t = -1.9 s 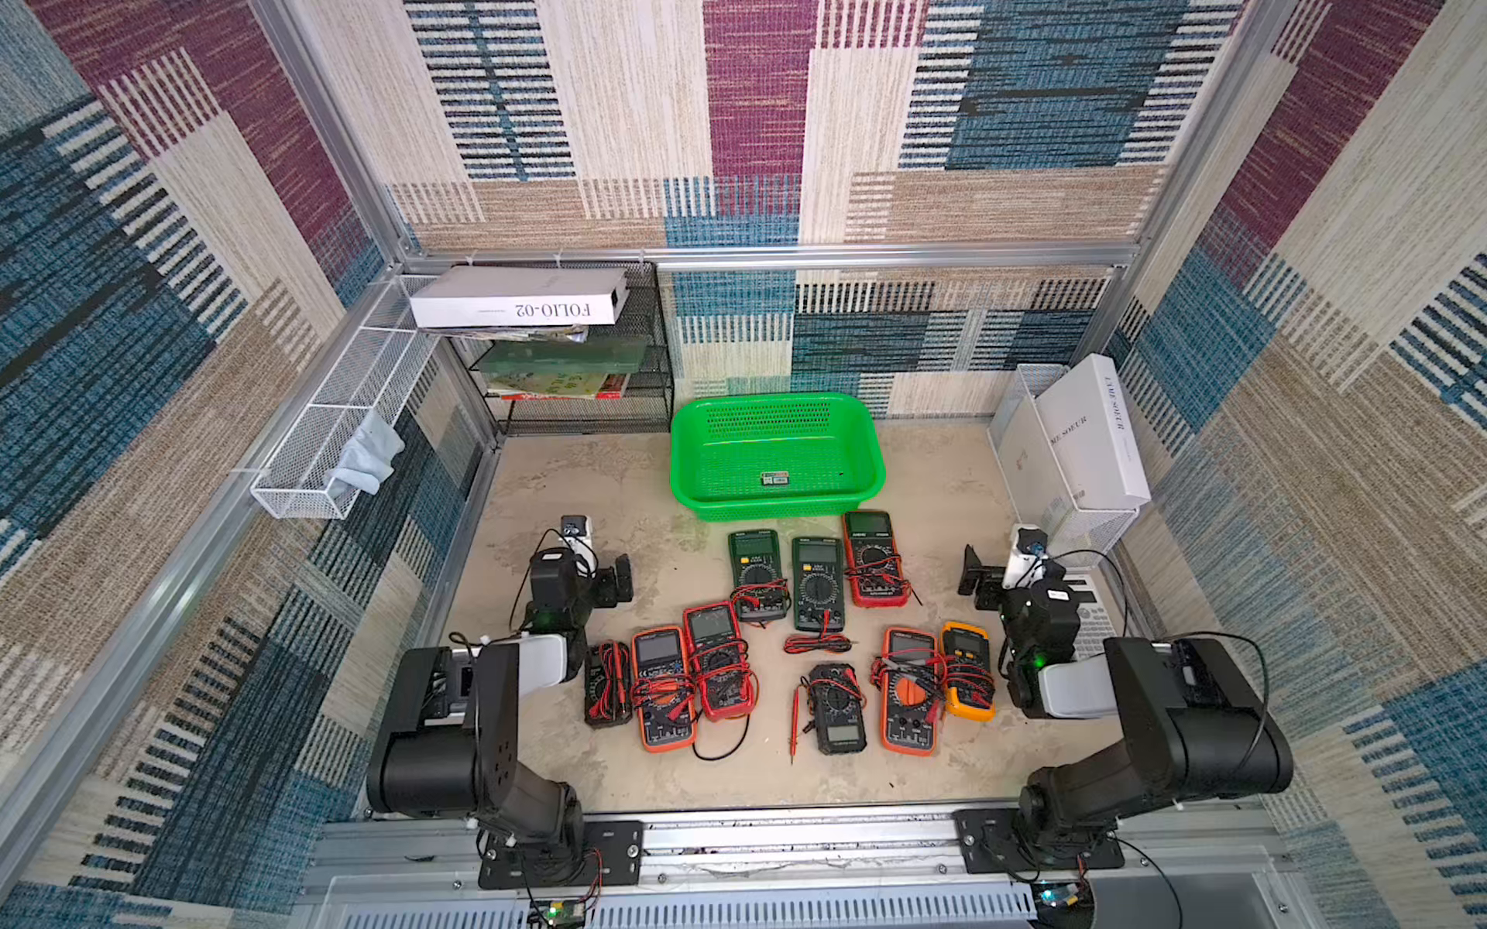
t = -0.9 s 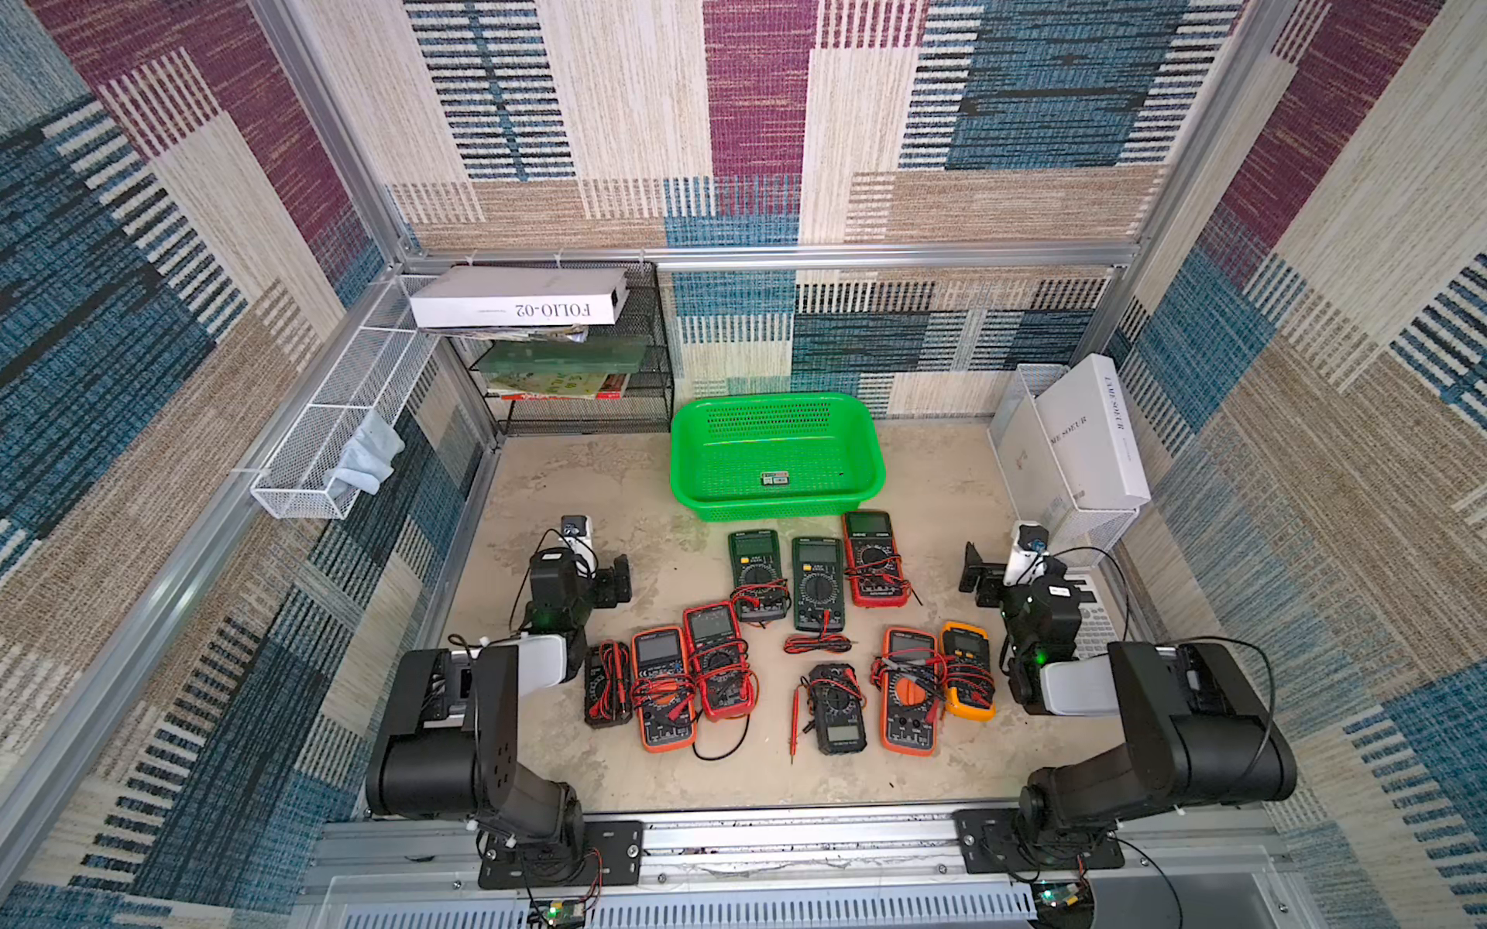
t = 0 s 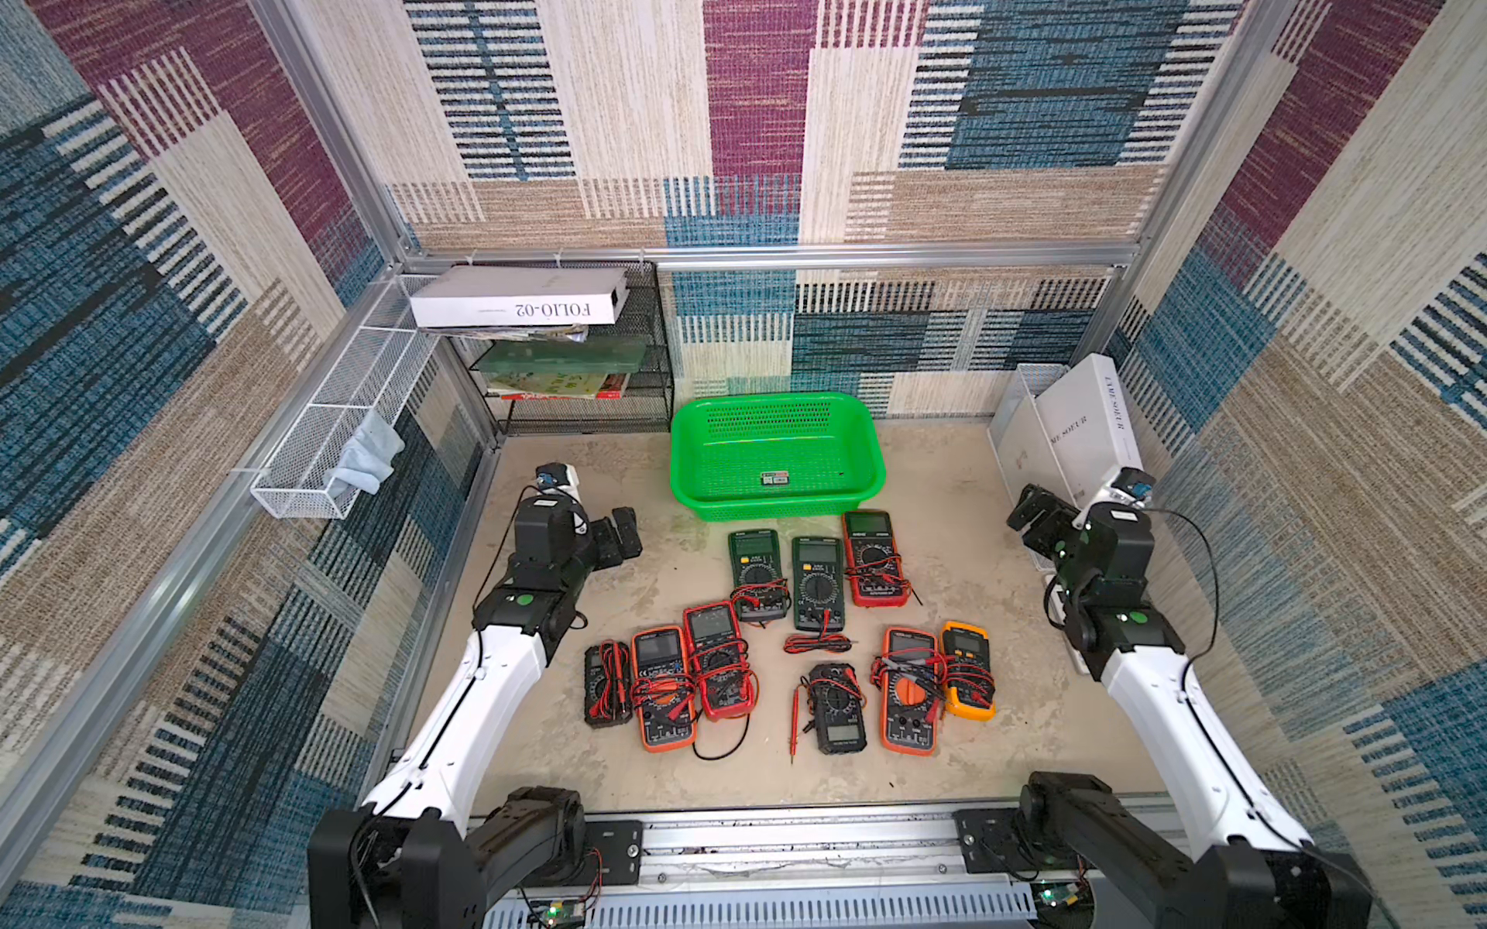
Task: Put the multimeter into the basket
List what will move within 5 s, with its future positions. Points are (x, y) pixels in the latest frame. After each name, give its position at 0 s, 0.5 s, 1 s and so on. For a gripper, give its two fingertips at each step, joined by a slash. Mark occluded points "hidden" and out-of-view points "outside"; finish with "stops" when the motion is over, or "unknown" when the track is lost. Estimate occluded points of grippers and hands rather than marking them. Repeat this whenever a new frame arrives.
red multimeter with black face: (874, 557) (874, 557) (874, 557) (872, 555) (876, 560) (881, 564) (900, 564) (925, 537) (887, 453) (844, 415) (832, 437)
robot's left gripper: (575, 528)/(633, 514) (645, 567)/(702, 556) (664, 587)/(721, 578) (675, 588)/(733, 581) (679, 583)/(736, 576) (681, 582)/(738, 575) (683, 575)/(741, 567) (690, 547)/(747, 539) stops
robot's right gripper: (1028, 488)/(1084, 521) (889, 536)/(946, 541) (851, 565)/(904, 560) (845, 564)/(897, 561) (844, 560)/(893, 558) (855, 576)/(908, 573) (867, 581)/(916, 579) (896, 554)/(952, 556) (863, 462)/(915, 465) (817, 419)/(865, 419) (804, 444)/(850, 442)

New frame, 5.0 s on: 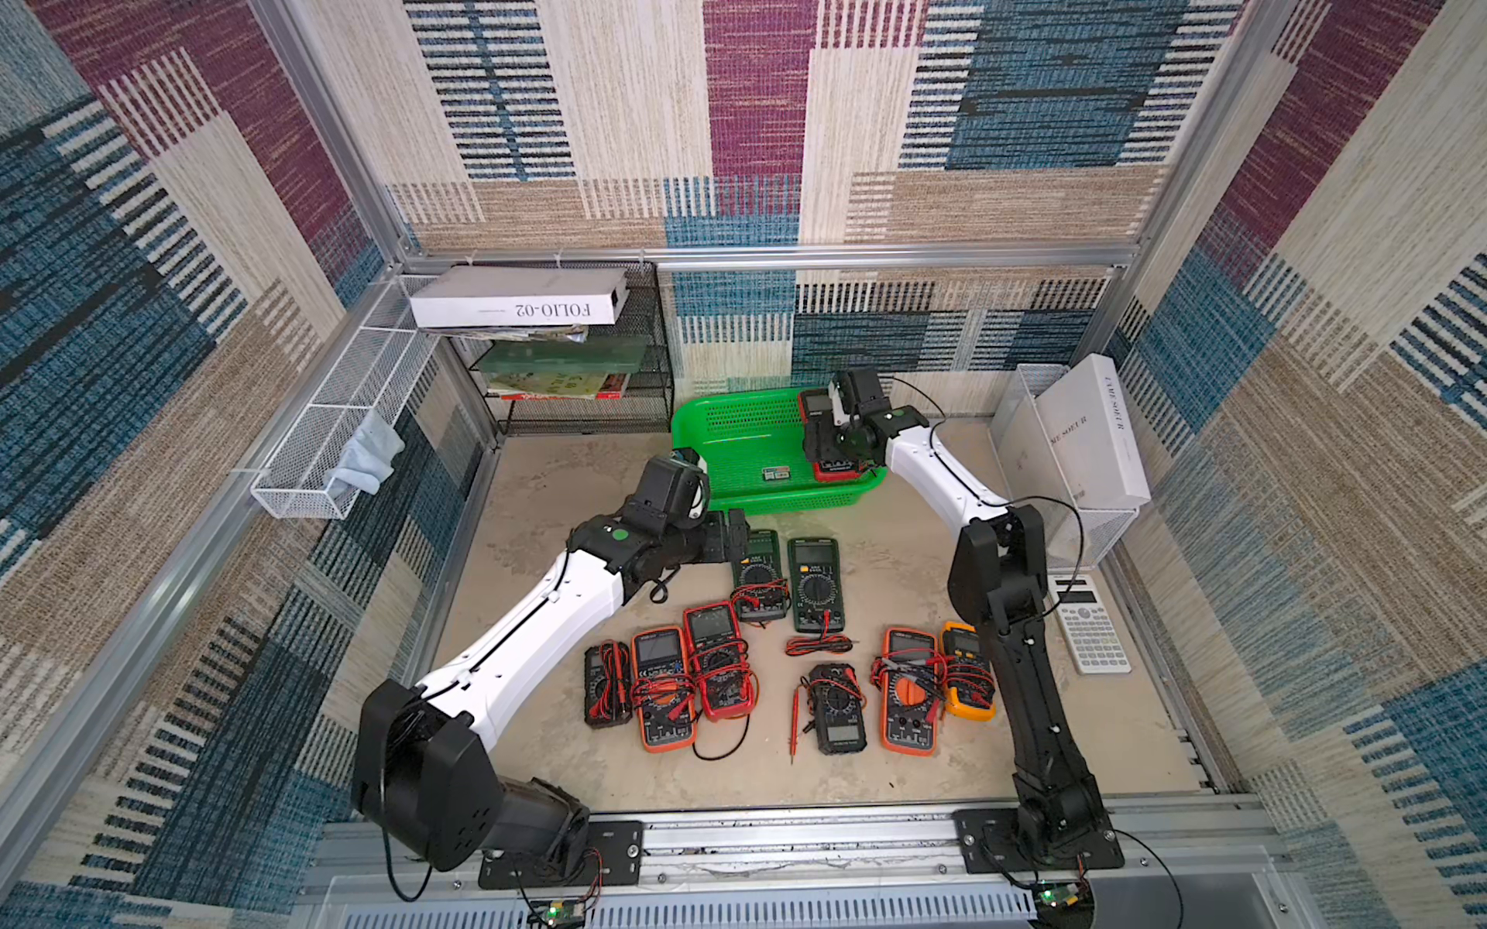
robot's left gripper: (690, 536)/(749, 532) (691, 537)/(749, 533) (691, 539)/(750, 535) (690, 539)/(748, 535) (691, 541)/(749, 537) (697, 542)/(755, 537) (702, 542)/(759, 537) (705, 532)/(762, 528) (732, 443)/(786, 439) (765, 431)/(811, 420) (777, 433)/(819, 417)

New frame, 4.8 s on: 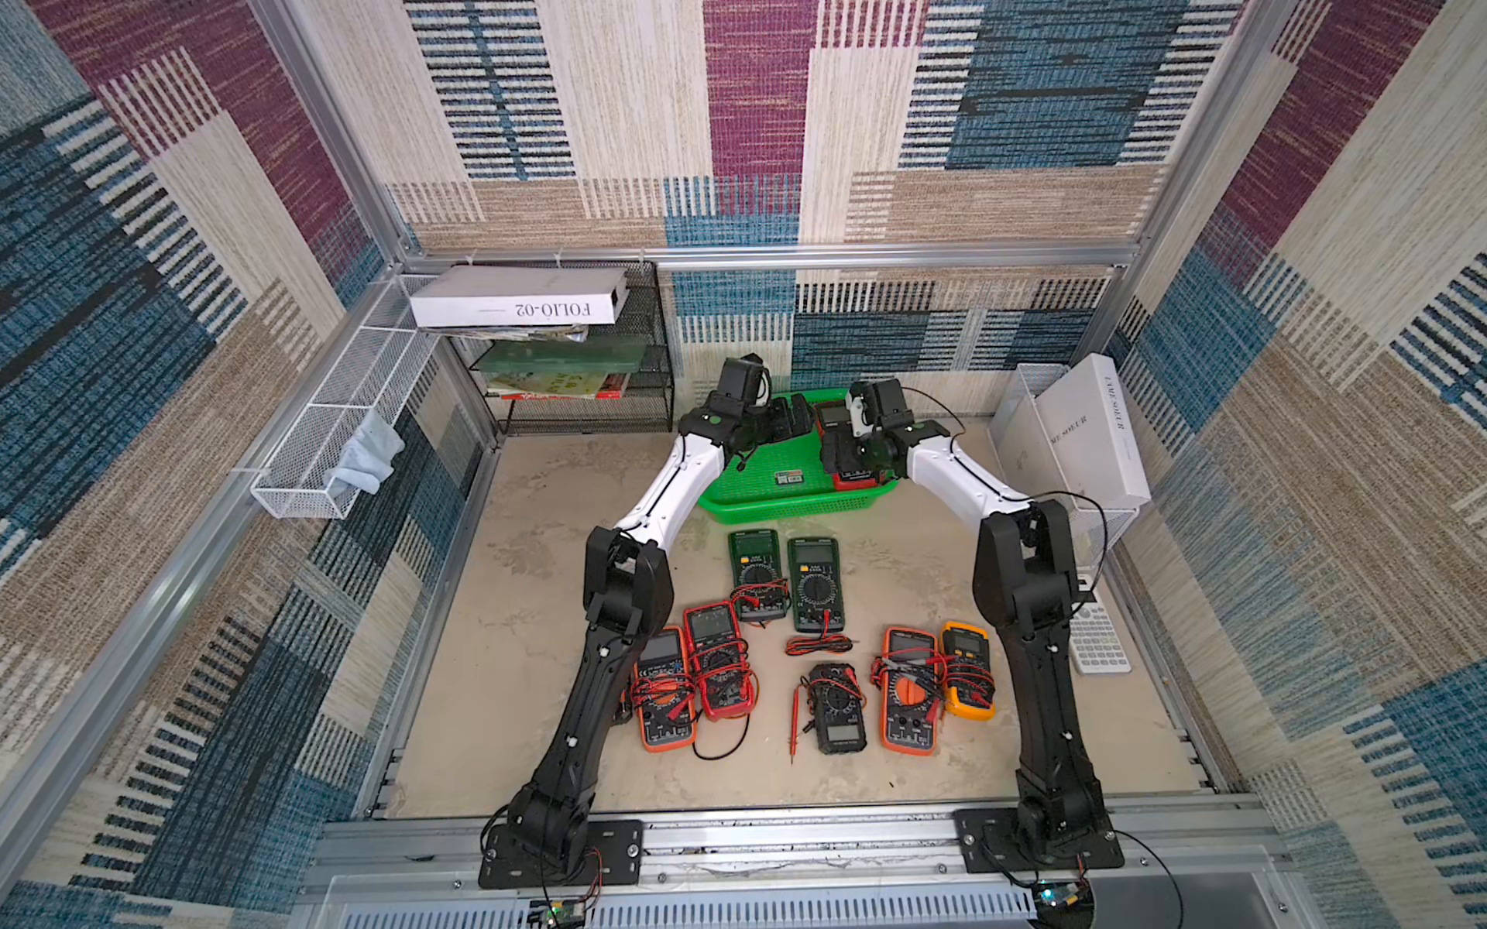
red multimeter with grey face: (720, 660) (720, 660) (720, 660) (720, 660) (720, 660) (720, 660) (720, 660) (720, 660) (718, 661) (720, 665) (741, 591)
robot's left gripper: (773, 429)/(817, 415) (784, 438)/(825, 421) (785, 457)/(826, 442) (785, 428)/(831, 417) (772, 481)/(827, 480) (686, 572)/(746, 567) (603, 618)/(664, 597) (599, 624)/(658, 601) (599, 625)/(658, 602) (604, 616)/(662, 593) (608, 600)/(665, 576)
robot's right gripper: (820, 455)/(868, 452) (819, 455)/(867, 452) (817, 420)/(867, 419) (834, 428)/(886, 430) (856, 486)/(913, 490) (784, 588)/(839, 575) (713, 651)/(768, 626) (693, 676)/(748, 648) (692, 687)/(747, 659) (701, 694)/(746, 669) (709, 659)/(756, 634)

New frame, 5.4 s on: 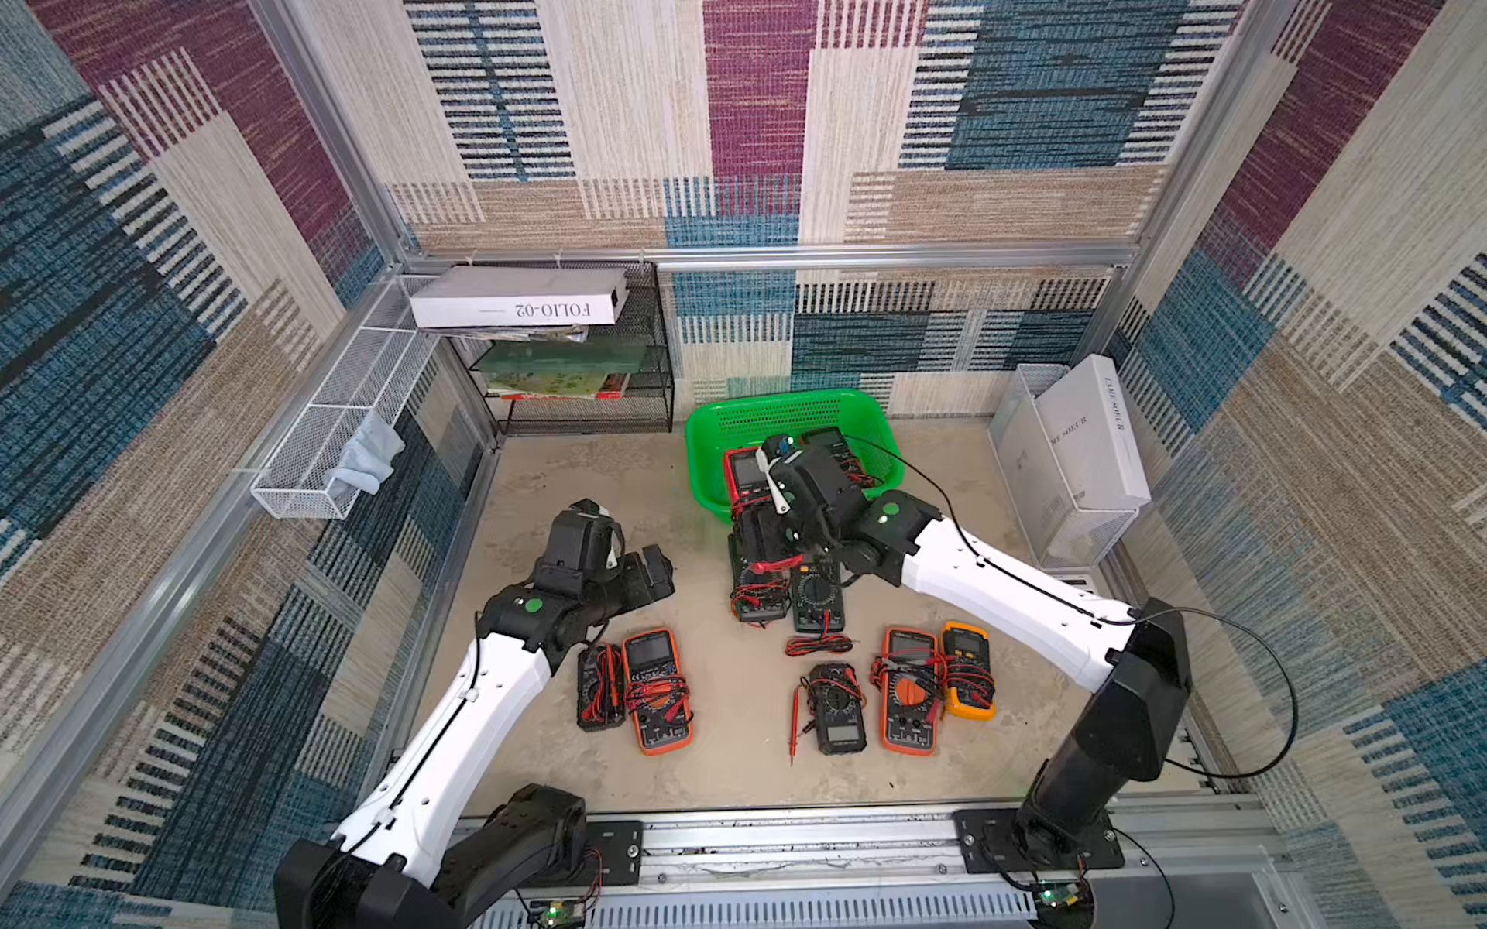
red multimeter with grey face: (762, 509) (788, 449) (788, 450) (788, 451) (792, 459) stops
robot's left gripper: (613, 591)/(670, 567) (627, 586)/(683, 566) (639, 588)/(695, 569) (652, 581)/(708, 564) (655, 582)/(711, 566) (656, 583)/(712, 567) (653, 579)/(710, 564) (648, 595)/(706, 581) (653, 610)/(711, 597) stops
robot's right gripper: (735, 532)/(785, 517) (763, 454)/(810, 447) (762, 428)/(805, 423) (763, 461)/(803, 455) (768, 478)/(809, 471) (770, 476)/(817, 470) (763, 452)/(813, 445) (775, 502)/(829, 492) (806, 570)/(862, 565) (794, 577)/(848, 573) (788, 588)/(841, 582)

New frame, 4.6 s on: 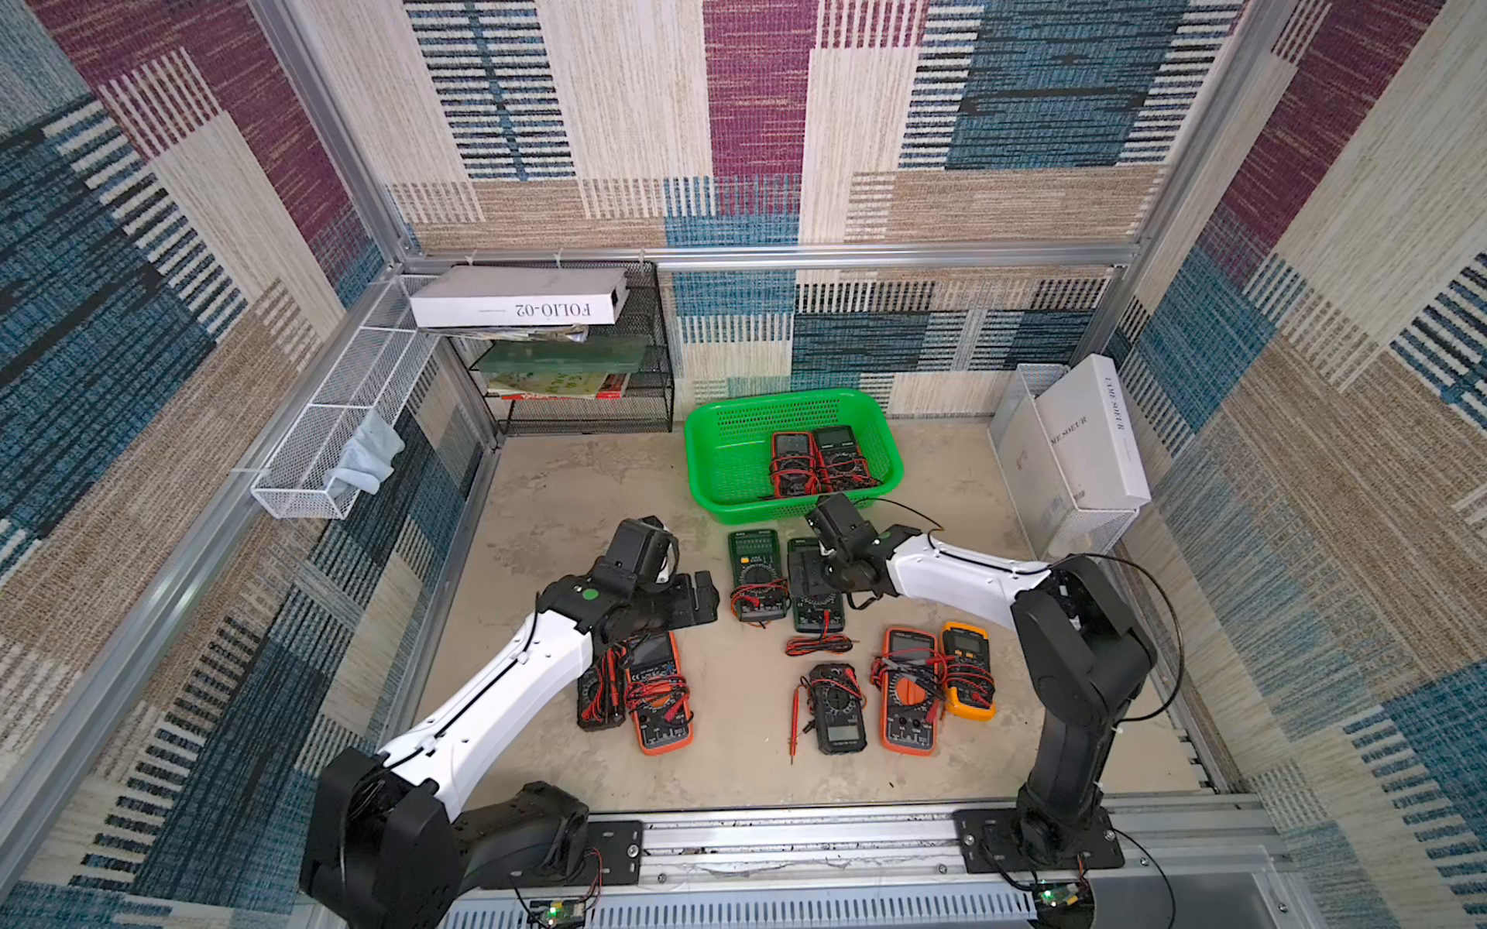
dark grey-green multimeter: (815, 585) (815, 588) (813, 569) (808, 518) (786, 463) (763, 430) (748, 440) (741, 459) stops
robot's left gripper: (660, 611)/(718, 599) (662, 611)/(720, 599) (663, 608)/(720, 596) (660, 593)/(718, 581) (644, 572)/(703, 561) (638, 590)/(695, 572) (641, 593)/(697, 573) (645, 587)/(700, 567) (646, 579)/(702, 558) (650, 578)/(707, 559) (659, 614)/(719, 596)
robot's right gripper: (791, 578)/(845, 574) (788, 586)/(840, 580) (795, 581)/(840, 576) (787, 522)/(835, 517) (761, 454)/(808, 452) (741, 413)/(786, 415) (724, 436)/(765, 438) (722, 460)/(762, 461) (710, 469)/(758, 467) (710, 451)/(763, 447) (759, 500)/(814, 497)

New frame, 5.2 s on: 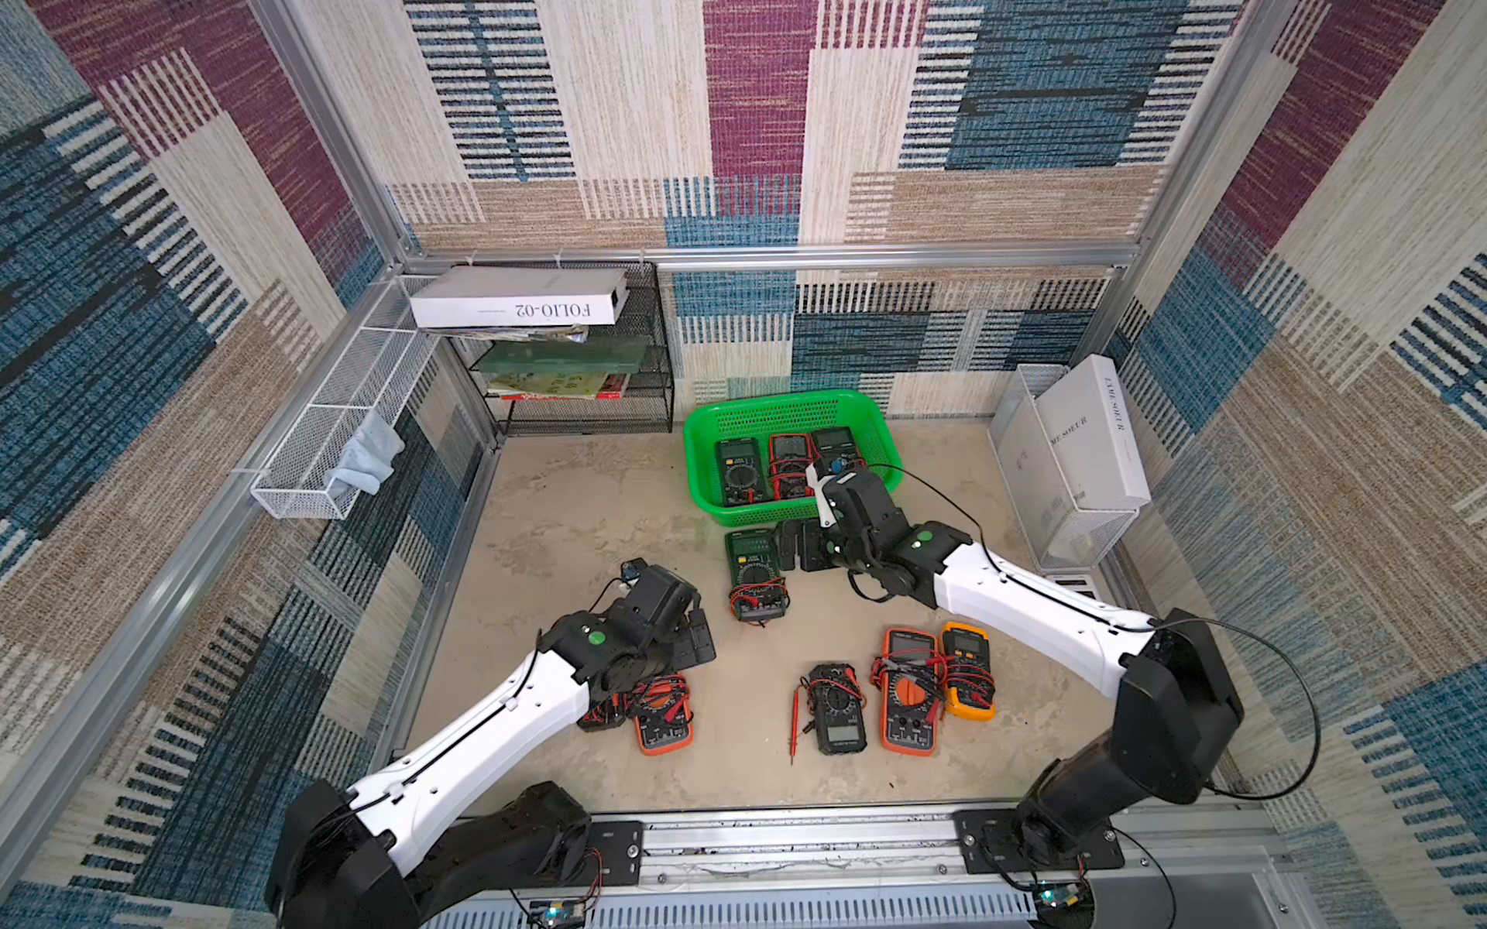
orange-red multimeter: (658, 690) (658, 690) (658, 690) (658, 690) (661, 686) (664, 683) (675, 669) (703, 611) (734, 534) (750, 486) (757, 457)
robot's left gripper: (643, 657)/(705, 637) (623, 717)/(686, 691) (624, 728)/(687, 704) (633, 728)/(695, 707) (635, 724)/(692, 705) (636, 719)/(691, 703) (654, 702)/(709, 689) (672, 642)/(730, 633) (711, 551)/(767, 549) (723, 495)/(776, 493) (732, 469)/(781, 467)
robot's right gripper: (770, 537)/(825, 531) (787, 588)/(842, 582) (785, 592)/(840, 585) (783, 590)/(838, 582) (786, 591)/(842, 583) (791, 589)/(848, 582) (802, 580)/(859, 576) (817, 562)/(873, 561) (834, 553)/(890, 554) (840, 540)/(895, 543) (837, 535)/(891, 539)

